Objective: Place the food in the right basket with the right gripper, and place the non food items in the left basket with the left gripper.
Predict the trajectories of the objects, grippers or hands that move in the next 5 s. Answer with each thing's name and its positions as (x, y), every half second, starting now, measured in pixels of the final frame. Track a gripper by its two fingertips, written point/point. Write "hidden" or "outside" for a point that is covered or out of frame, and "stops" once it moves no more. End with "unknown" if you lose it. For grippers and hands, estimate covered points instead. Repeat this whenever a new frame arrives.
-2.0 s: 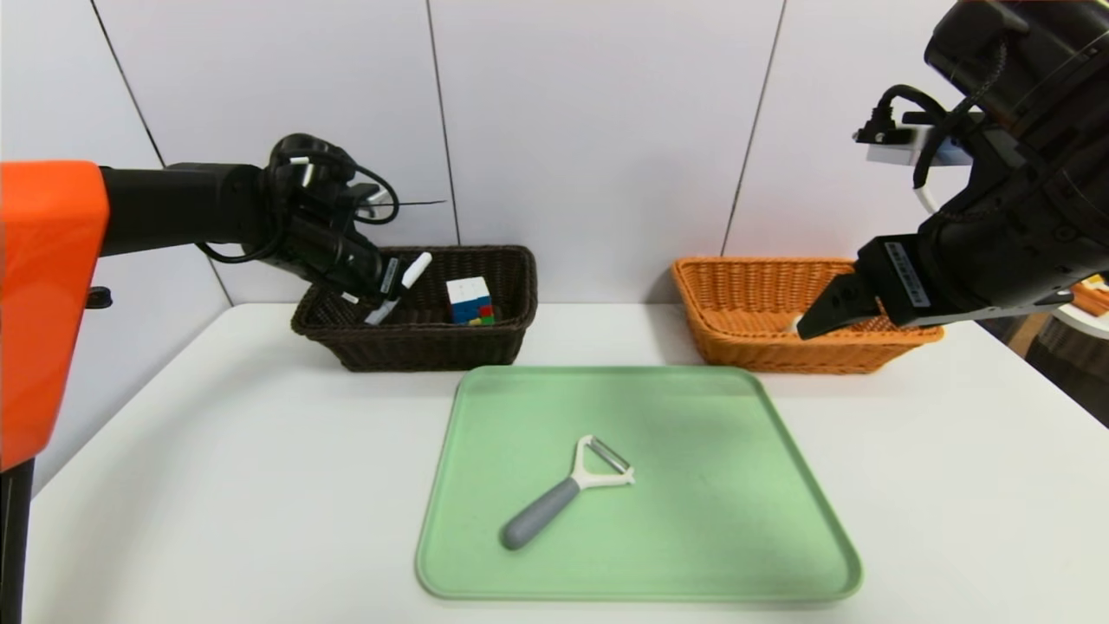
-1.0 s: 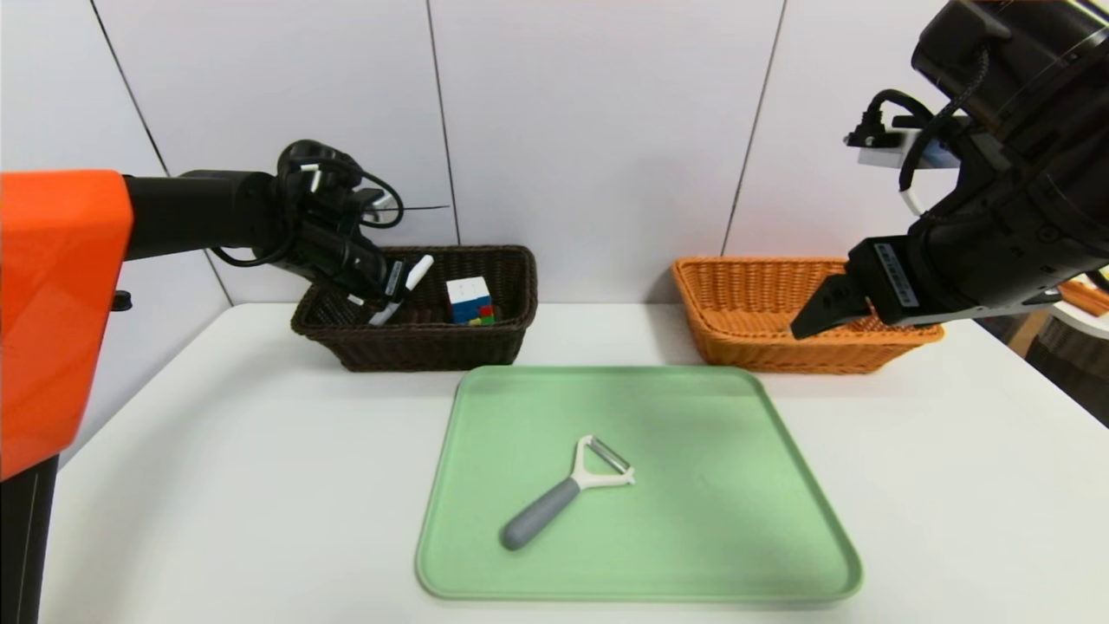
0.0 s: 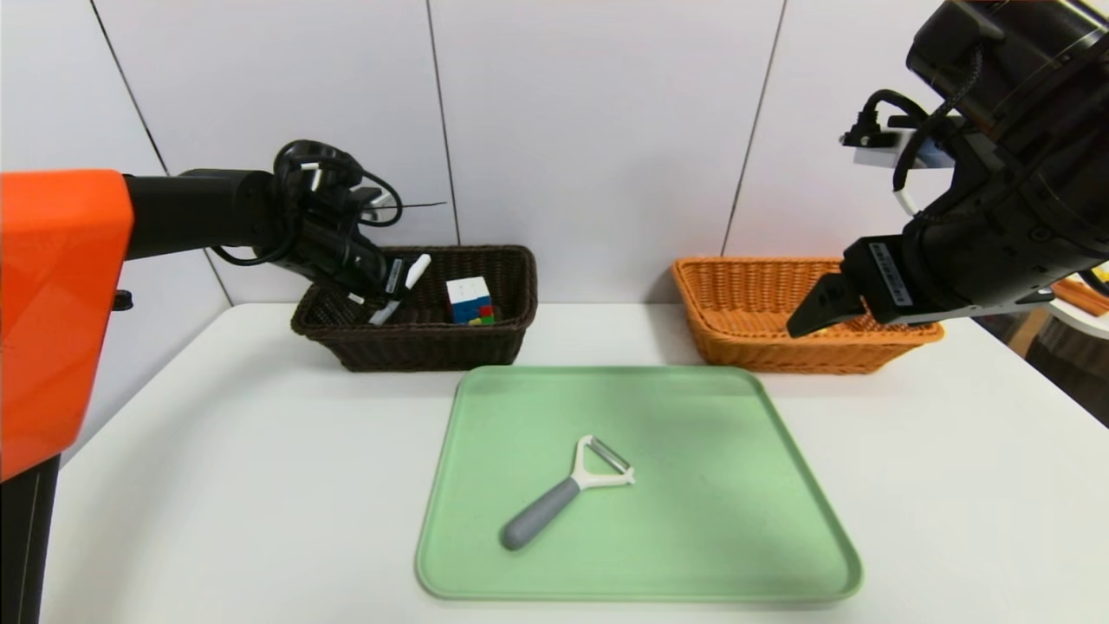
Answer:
white marker pen: (400, 289) (400, 289) (407, 300) (419, 319) (419, 321) (419, 321) hidden hidden hidden hidden hidden
robot's left gripper: (401, 292)/(405, 293) (401, 291)/(405, 292) (394, 291)/(410, 293) (381, 289)/(424, 294) (411, 246)/(467, 256) (458, 253)/(523, 274) (499, 328)/(569, 371) (519, 386)/(590, 447) (529, 420)/(598, 480) (531, 435)/(597, 495) (533, 446)/(598, 508)

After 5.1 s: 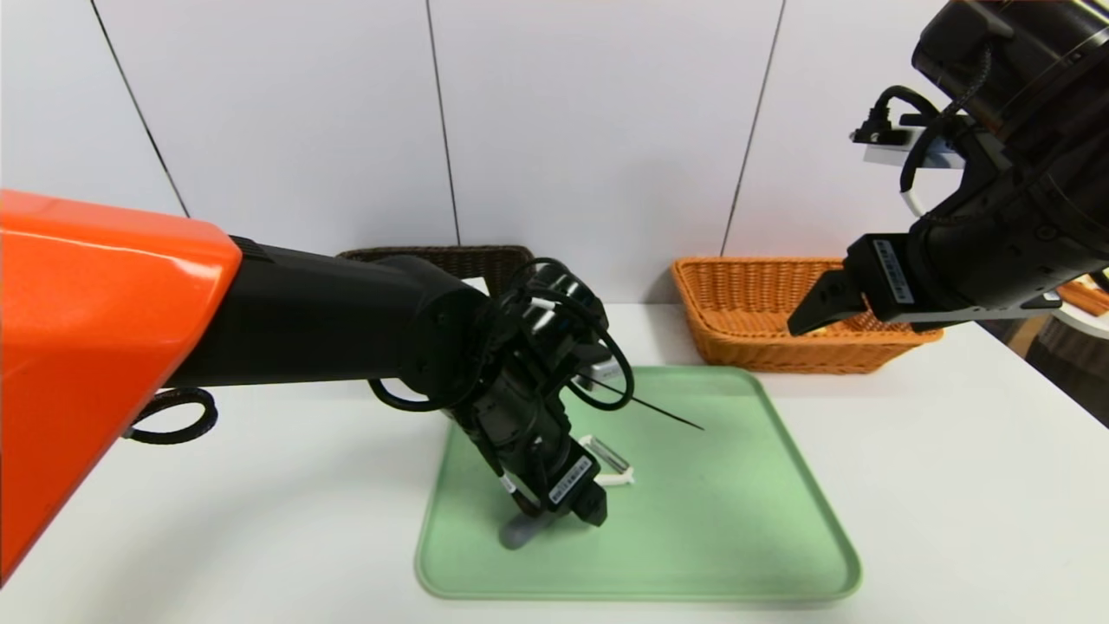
white peeler with gray handle: (568, 491) (568, 491) (568, 491) (568, 491) (568, 491) (568, 491) (568, 491) (572, 478) (576, 464) (569, 427) (522, 302)
robot's left gripper: (537, 450)/(601, 512) (543, 460)/(607, 524) (545, 458)/(609, 521) (546, 459)/(610, 522) (545, 460)/(609, 522) (545, 460)/(610, 521) (547, 464)/(605, 519) (570, 486)/(578, 494) (573, 481)/(580, 487) (582, 435)/(589, 441) (523, 297)/(532, 300)

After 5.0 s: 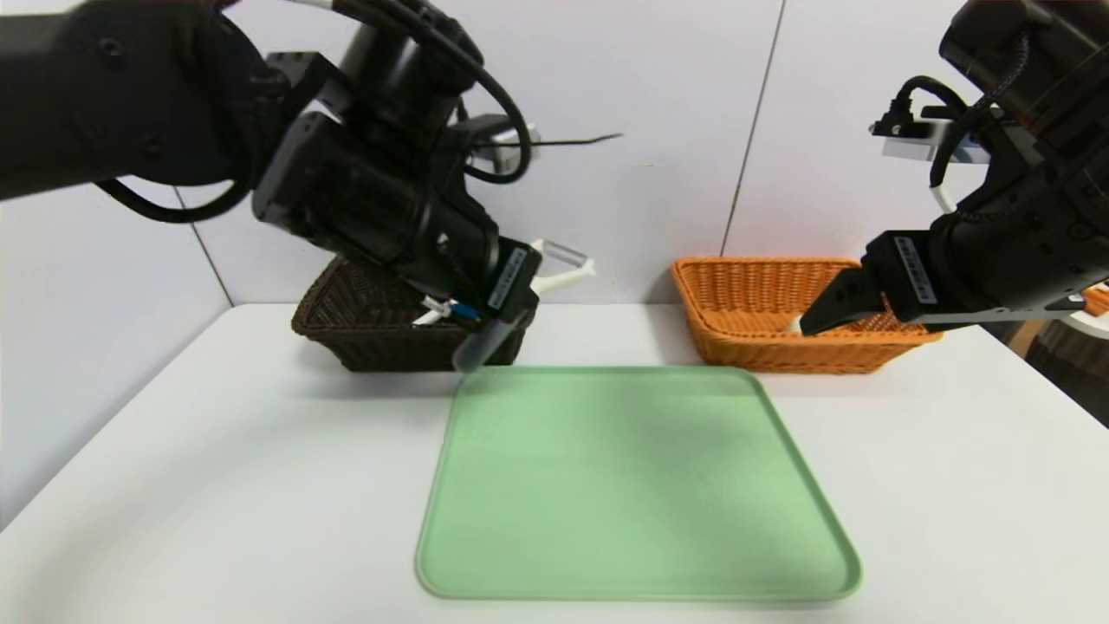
white peeler with gray handle: (522, 302) (473, 297) (425, 292) (395, 282) (401, 258) (402, 255) (402, 260) (404, 264) (400, 269) stops
robot's left gripper: (523, 297)/(532, 300) (438, 272)/(446, 274) (407, 284)/(415, 285) (386, 277)/(393, 277) (393, 258)/(400, 257) (408, 261)/(414, 258) (403, 263)/(409, 259) (401, 267)/(408, 263) (398, 272)/(405, 268) stops

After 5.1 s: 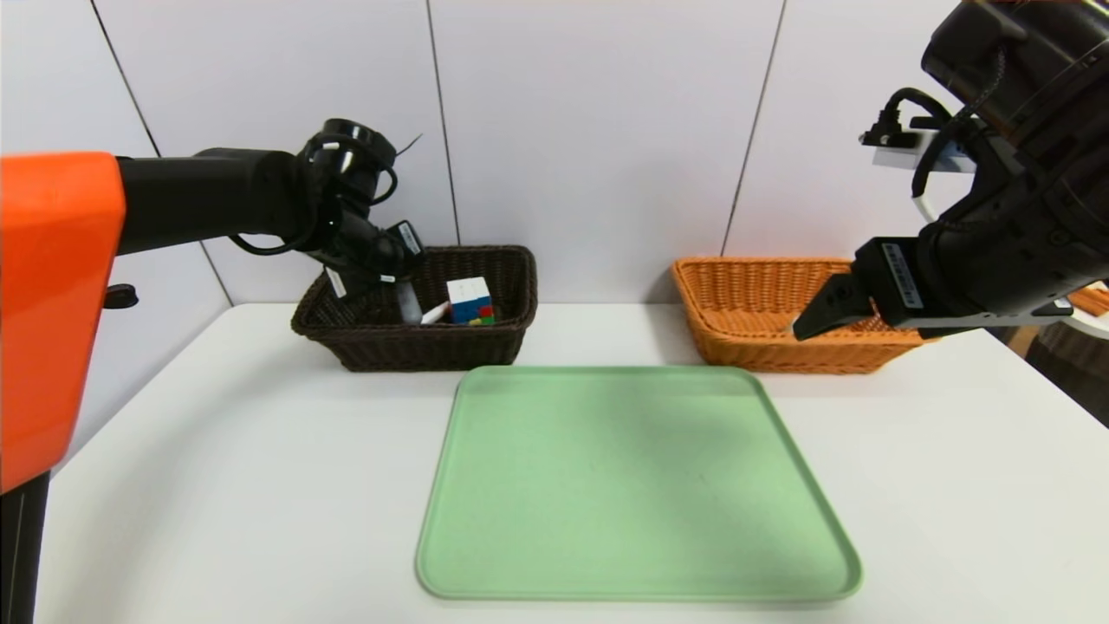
white peeler with gray handle: (402, 277) (412, 290) (421, 302) (429, 311) stops
robot's left gripper: (401, 280)/(407, 277) (401, 280)/(408, 276) (391, 286)/(416, 272) (379, 293)/(427, 266) (374, 290)/(431, 260) (356, 256)/(425, 260) (335, 248)/(404, 276) (222, 259)/(311, 293) (67, 310)/(193, 343) outside/(63, 429) outside
robot's right gripper: (807, 337)/(921, 331) (804, 338)/(917, 332) (801, 339)/(914, 333) (800, 340)/(912, 333) (799, 340)/(912, 334) (791, 318)/(900, 311) (803, 333)/(903, 303) (867, 359)/(976, 331) (1039, 400)/outside outside outside

